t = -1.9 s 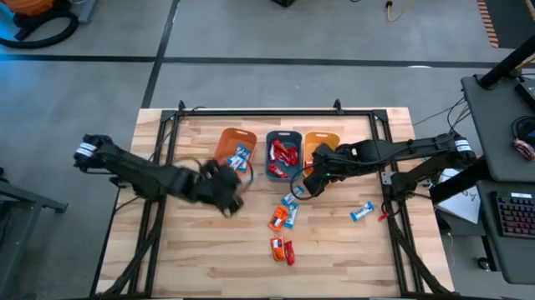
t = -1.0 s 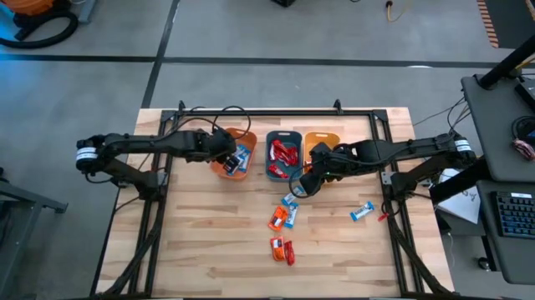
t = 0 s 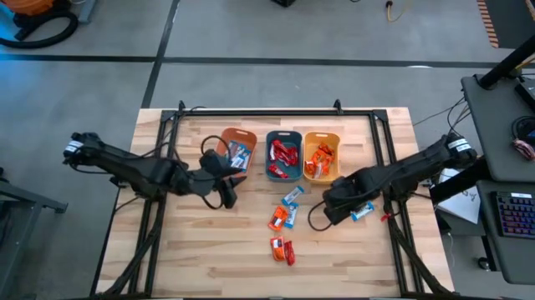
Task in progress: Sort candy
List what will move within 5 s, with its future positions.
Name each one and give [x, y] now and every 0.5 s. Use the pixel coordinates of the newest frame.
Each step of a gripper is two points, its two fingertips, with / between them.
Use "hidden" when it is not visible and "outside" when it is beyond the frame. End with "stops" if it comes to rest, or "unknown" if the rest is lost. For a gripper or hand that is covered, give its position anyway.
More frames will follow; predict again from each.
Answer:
blue and white candy bar: [362, 212] [362, 212] [360, 212] hidden hidden hidden hidden [314, 215] [312, 211] [303, 203] [303, 199]
robot's left gripper: [242, 171]/[246, 176] [243, 172]/[247, 178] [243, 171]/[246, 177] [243, 171]/[246, 176] [243, 171]/[247, 176] [244, 171]/[247, 176] [248, 172]/[250, 176] [257, 192]/[257, 197] [267, 193]/[268, 200] [290, 199]/[292, 212] [289, 194]/[291, 205]
robot's right gripper: [343, 213]/[348, 210] [359, 209]/[362, 208] [351, 215]/[351, 215] [330, 230]/[330, 230] [336, 230]/[334, 222] [338, 230]/[335, 223] [333, 229]/[333, 229] [321, 223]/[321, 223] [315, 207]/[315, 207] [305, 200]/[305, 200] [306, 197]/[306, 197]

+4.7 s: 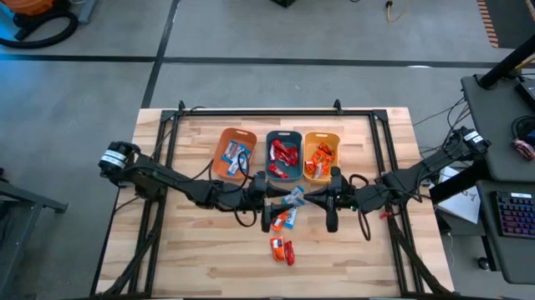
blue and white candy bar: [298, 200] [307, 198] [315, 195] [324, 193] [322, 201] [318, 209] [311, 204] [293, 196] [284, 198] stops
robot's left gripper: [291, 194]/[293, 206] [282, 196]/[284, 207] [268, 182]/[270, 194] [258, 163]/[262, 175] [251, 160]/[255, 172] [257, 186]/[259, 198] [264, 219]/[263, 231] [283, 202]/[284, 213] [288, 197]/[287, 209] [277, 195]/[276, 207] [278, 189]/[278, 199]
robot's right gripper: [303, 197]/[303, 197] [314, 197]/[314, 197] [323, 200]/[325, 199] [319, 197]/[328, 195] [318, 203]/[327, 199] [324, 216]/[324, 216] [318, 210]/[318, 210] [298, 200]/[298, 199] [288, 201]/[288, 201] stops

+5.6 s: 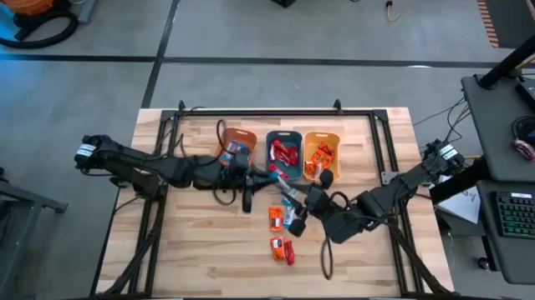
blue and white candy bar: [283, 183] [268, 173] [252, 163] [239, 155] stops
orange candy packet: [276, 218] [276, 218] [276, 218] [276, 218] [276, 218] hidden [277, 220] [276, 219] [269, 196] [270, 169] [259, 177]
robot's left gripper: [278, 178]/[278, 179] [235, 142]/[235, 143] [232, 139]/[236, 143] [248, 160]/[252, 167] [250, 178]/[253, 187] [246, 179]/[248, 188] [243, 178]/[246, 187] [239, 172]/[243, 182] [232, 169]/[236, 178] [231, 164]/[234, 172] [231, 165]/[232, 166]
robot's right gripper: [283, 191]/[287, 185] [287, 182]/[294, 174] [290, 199]/[297, 195] [291, 224]/[299, 220] [280, 229]/[287, 225] [273, 219]/[281, 215] [274, 220]/[281, 216] [276, 218]/[276, 218] [270, 198]/[270, 198] [272, 170]/[272, 170] [261, 172]/[262, 172]

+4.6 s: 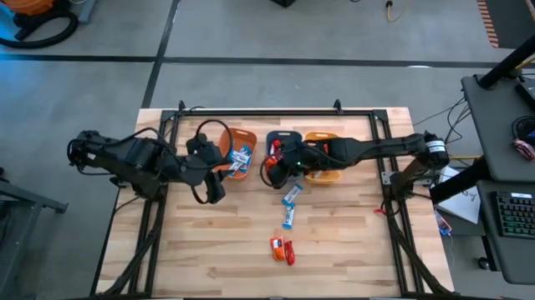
orange candy packet: [271, 163] [256, 180] [254, 187] [255, 193] [257, 193] [280, 178] [303, 163] [316, 153] stops
robot's left gripper: [231, 163]/[234, 170] [232, 165]/[232, 166] [233, 157]/[233, 157] [232, 149]/[232, 149] [232, 147]/[232, 147] [232, 147]/[232, 147] [234, 148]/[234, 148] [242, 172]/[242, 172] [252, 227]/[252, 227] [254, 256]/[254, 256] [266, 245]/[266, 245]
robot's right gripper: [273, 168]/[273, 168] [258, 177]/[258, 177] [255, 183]/[255, 183] [255, 190]/[255, 190] [257, 189]/[257, 189] [262, 179]/[262, 179] [313, 144]/[313, 144] [319, 145]/[323, 143] [310, 159]/[315, 156] [312, 167]/[315, 162] [311, 168]/[315, 163]

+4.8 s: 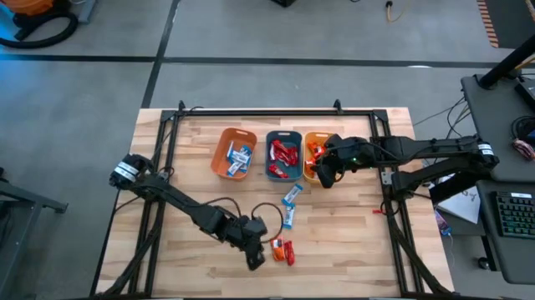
orange candy packet: [278, 248] [278, 248] [278, 248] [278, 248] [278, 248] [277, 242] [273, 228] [264, 209] [262, 202] [261, 198] [261, 190]
robot's left gripper: [262, 251]/[262, 251] [274, 245]/[275, 250] [282, 239]/[283, 249] [275, 240]/[276, 249] [273, 242]/[274, 249] [272, 243]/[273, 243] [271, 226]/[271, 226] [257, 206]/[257, 206] [256, 201]/[256, 201] [257, 198]/[257, 198] [257, 194]/[257, 194]
robot's right gripper: [311, 168]/[315, 163] [311, 168]/[315, 163] [311, 169]/[315, 164] [311, 172]/[315, 167] [311, 172]/[315, 167] [309, 167]/[312, 162] [293, 165]/[296, 160] [287, 165]/[290, 159] stops

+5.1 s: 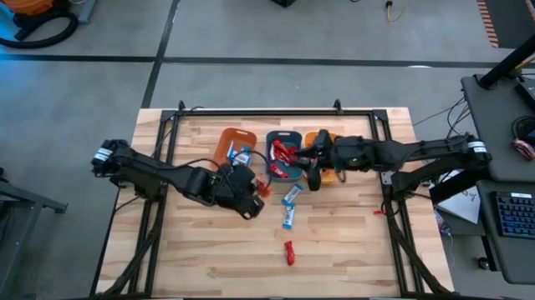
orange candy packet: [261, 188] [273, 173] [285, 157] [286, 156] [286, 156] [286, 156] [297, 157] [317, 159] stops
robot's left gripper: [256, 187]/[256, 187] [266, 155]/[266, 155] [280, 153]/[280, 153] [279, 151]/[279, 151] [277, 152]/[277, 152] [279, 152]/[279, 152] [278, 154]/[278, 155] [255, 170]/[258, 177] [267, 213]/[267, 218] [270, 213]/[272, 218] [282, 208]/[288, 219]
robot's right gripper: [289, 161]/[291, 155] [294, 167]/[293, 157] [283, 166]/[283, 158] [285, 154]/[285, 154] [292, 153]/[293, 151] [284, 162]/[287, 153] [285, 158]/[285, 158] [328, 151]/[328, 151] [324, 156]/[331, 152] [320, 154]/[328, 149] [320, 154]/[328, 149]

